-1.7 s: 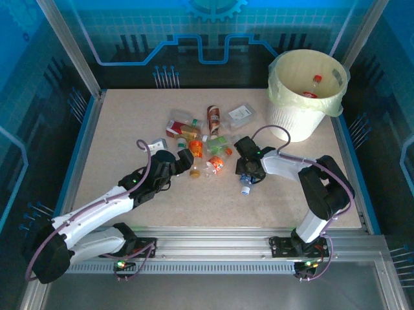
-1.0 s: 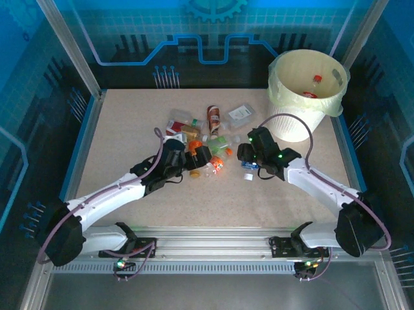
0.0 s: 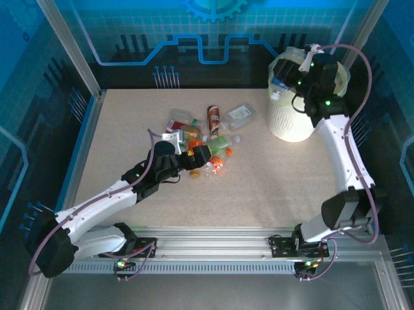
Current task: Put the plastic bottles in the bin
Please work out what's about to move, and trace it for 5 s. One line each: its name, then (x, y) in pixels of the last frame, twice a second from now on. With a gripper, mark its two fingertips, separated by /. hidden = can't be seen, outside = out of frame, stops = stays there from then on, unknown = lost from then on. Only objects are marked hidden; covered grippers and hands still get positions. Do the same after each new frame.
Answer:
blue-label water bottle: (285, 73) (297, 69) (301, 65) (292, 92) stops
robot's left gripper: (189, 148)/(207, 145) (185, 151)/(203, 147) (183, 152)/(202, 148) (182, 153)/(202, 149) (178, 156)/(197, 151) (169, 160)/(188, 151) (158, 158)/(178, 149) (150, 157)/(171, 149) (165, 156)/(186, 153) (171, 164)/(187, 165) (173, 164)/(184, 165)
robot's right gripper: (281, 59)/(292, 65) (307, 48)/(314, 58) (306, 48)/(314, 63) (305, 48)/(314, 67) (307, 49)/(321, 69) (296, 62)/(317, 76) (288, 97)/(309, 107) (288, 113)/(308, 121) (289, 114)/(309, 122) (288, 116)/(308, 124) (287, 117)/(307, 127)

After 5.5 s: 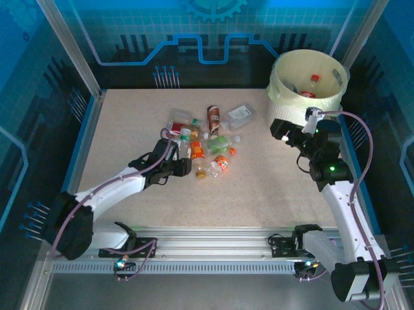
clear bottle with green neck band: (184, 150) (210, 142) (220, 138) (226, 135) (233, 132) (262, 113) (291, 94) (320, 75) (317, 87) (313, 95) (309, 96)
robot's left gripper: (175, 159)/(187, 161) (200, 145)/(211, 152) (216, 141)/(228, 151) (219, 138)/(231, 147) (220, 136)/(232, 145) (208, 130)/(230, 142) (181, 134)/(207, 141) (159, 143)/(185, 143) (146, 152)/(170, 147) (144, 155)/(168, 148) (150, 160)/(172, 152)
robot's right gripper: (277, 117)/(296, 124) (255, 117)/(271, 120) (222, 130)/(235, 127) (223, 128)/(232, 127) (225, 126)/(233, 126) (240, 112)/(251, 113) (285, 72)/(299, 75) (327, 58)/(339, 67) (331, 65)/(348, 78) (328, 63)/(348, 76) (319, 63)/(344, 77)

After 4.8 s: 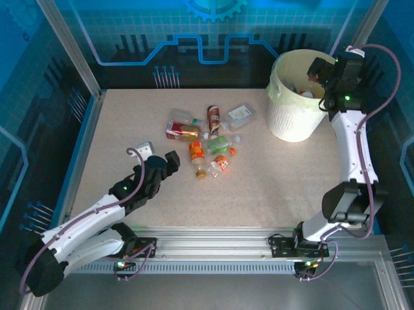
orange-capped soda bottle: (221, 163) (221, 163) (221, 163) (221, 163) (224, 163) (229, 165) (235, 161) hidden (244, 138) (265, 105) (294, 68)
robot's left gripper: (146, 159)/(169, 151) (158, 159)/(179, 151) (172, 160)/(193, 152) (173, 161)/(194, 154) (172, 162)/(194, 155) (172, 162)/(193, 155) (173, 162)/(194, 155) (178, 158)/(199, 152) (177, 152)/(197, 146) stops
robot's right gripper: (323, 60)/(347, 74) (299, 83)/(322, 94) (255, 131)/(271, 144) (220, 158)/(237, 171) (213, 158)/(232, 169) (220, 167)/(239, 172) (227, 172)/(241, 172) (231, 164)/(244, 165) (238, 146)/(252, 148) (254, 111)/(267, 116) (281, 71)/(292, 78)

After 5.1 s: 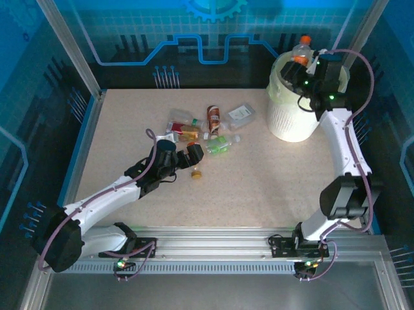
orange-capped soda bottle: (299, 61) (313, 58) (308, 72) (297, 87) stops
orange-label bottle with gold cap: (195, 159) (195, 159) (195, 159) (195, 159) (195, 159) (195, 159) (197, 159) (198, 159) (199, 152) (208, 141) (216, 135)
robot's left gripper: (179, 151)/(198, 146) (179, 151)/(198, 146) (179, 151)/(198, 146) (178, 160)/(198, 154) (181, 163)/(203, 159) (187, 165)/(207, 165) (188, 167)/(203, 167) (193, 167)/(203, 167) (194, 164)/(204, 165) (206, 149)/(215, 151) (218, 143)/(224, 147)
robot's right gripper: (288, 64)/(298, 73) (309, 55)/(316, 68) (313, 57)/(322, 75) (315, 53)/(325, 72) (305, 56)/(320, 75) (274, 77)/(293, 87) (252, 113)/(272, 117) (255, 120)/(276, 123) (257, 120)/(278, 122) (248, 121)/(267, 122) (226, 127)/(240, 123)

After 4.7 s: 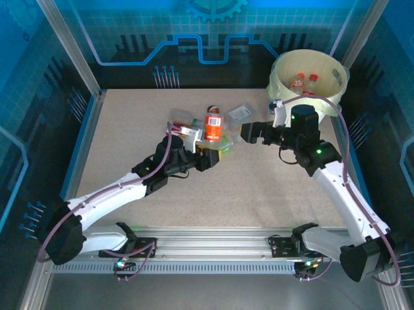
orange-label bottle with gold cap: (212, 137) (217, 135) (220, 135) (221, 135) (234, 129) (265, 102) (293, 77) (290, 80) (288, 82) stops
robot's left gripper: (212, 145)/(220, 148) (220, 143)/(226, 147) (223, 144)/(228, 149) (220, 143)/(229, 149) (213, 142)/(228, 150) (185, 139)/(204, 142) (173, 145)/(193, 145) (172, 147)/(191, 146) (171, 148)/(190, 146) (170, 150)/(189, 146) (168, 153)/(187, 148)
robot's right gripper: (242, 123)/(259, 123) (219, 128)/(231, 122) (212, 123)/(219, 121) (213, 123)/(220, 121) (223, 117)/(232, 117) (260, 89)/(272, 91) (300, 53)/(312, 59) (310, 48)/(321, 56) (289, 54)/(302, 58) (284, 58)/(305, 65) (291, 55)/(315, 63)

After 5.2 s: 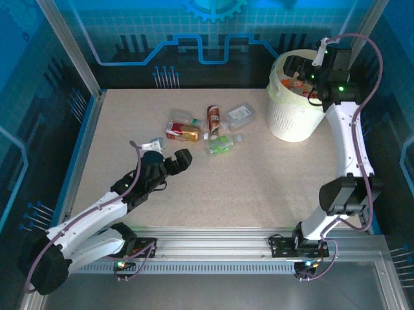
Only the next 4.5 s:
red-and-gold tea bottle: (186, 132) (186, 132) (186, 132) (185, 133) (182, 138) (178, 145) (181, 147) (201, 138) (217, 139) (221, 137)
robot's left gripper: (166, 155)/(185, 149) (159, 153)/(178, 143) (161, 142)/(177, 126) (169, 134)/(183, 118) (169, 141)/(180, 127) (167, 142)/(176, 133) (167, 143)/(177, 134) (196, 127)/(205, 123) (217, 124)/(224, 123) (223, 120)/(228, 121)
robot's right gripper: (292, 58)/(316, 66) (289, 82)/(311, 88) (272, 110)/(291, 114) (276, 112)/(295, 117) (276, 114)/(295, 120) (275, 117)/(293, 123) (257, 133)/(274, 136) (236, 144)/(251, 144) (219, 146)/(229, 142) (214, 145)/(219, 142)

